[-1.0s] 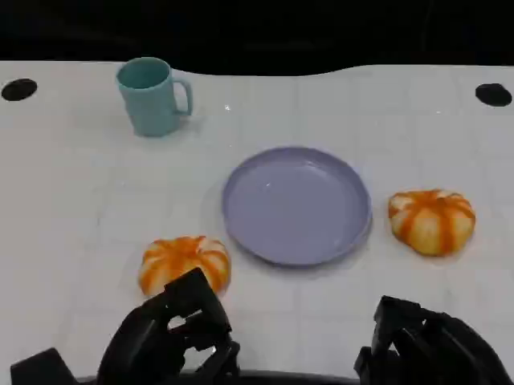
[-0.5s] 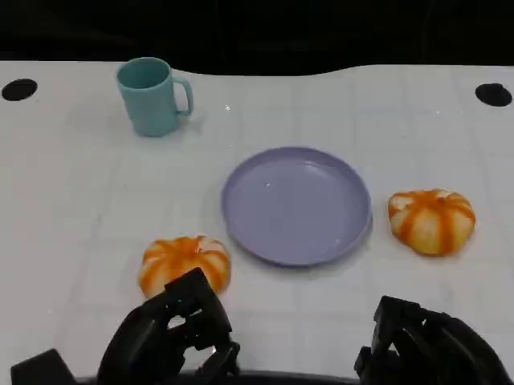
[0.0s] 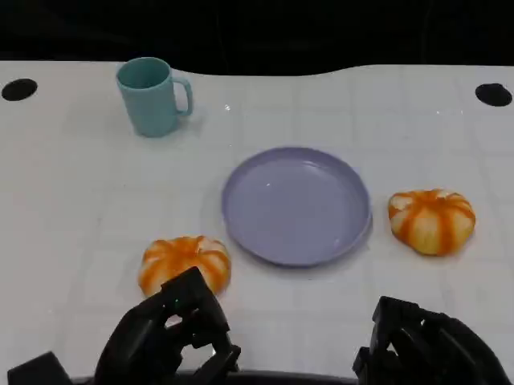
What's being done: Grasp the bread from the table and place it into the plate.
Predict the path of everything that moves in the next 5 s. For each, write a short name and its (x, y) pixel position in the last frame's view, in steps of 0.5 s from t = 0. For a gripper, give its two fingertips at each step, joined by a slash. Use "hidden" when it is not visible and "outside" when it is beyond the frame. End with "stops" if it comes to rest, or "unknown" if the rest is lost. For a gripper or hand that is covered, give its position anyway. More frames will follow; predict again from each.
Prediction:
orange-striped bread roll: (185, 274) (185, 274) (185, 274) (185, 274) (185, 274) (185, 274) (185, 274) (185, 274) (187, 271) (187, 267) (186, 252)
left gripper: (237, 347)/(226, 332) (243, 338)/(235, 293) (221, 318)/(233, 238) (200, 312)/(219, 219) (199, 308)/(214, 222) (197, 303)/(211, 231) (195, 300)/(208, 236) (196, 298)/(208, 239) (206, 297)/(213, 245) (209, 294)/(215, 246) (206, 282)/(212, 238)
right gripper: (362, 350)/(374, 362) (352, 351)/(363, 363) (350, 347)/(361, 360) (349, 345)/(360, 358) (349, 346)/(360, 358) stops

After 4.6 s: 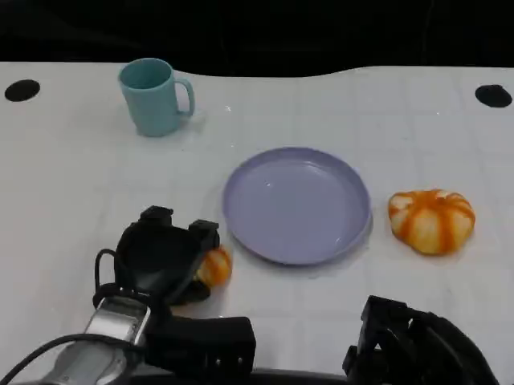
orange-striped bread roll: (187, 266) (185, 248) (184, 230) (208, 203) (249, 171) (278, 180) (264, 206) (261, 212) stops
left gripper: (210, 293)/(215, 246) (205, 280)/(211, 236) (200, 267)/(206, 226) (220, 243)/(227, 204) (258, 211)/(264, 173) (287, 216)/(296, 178) (280, 229)/(306, 180) (282, 225)/(314, 153) (290, 241)/(305, 151) (266, 277)/(282, 190) (245, 293)/(261, 261)

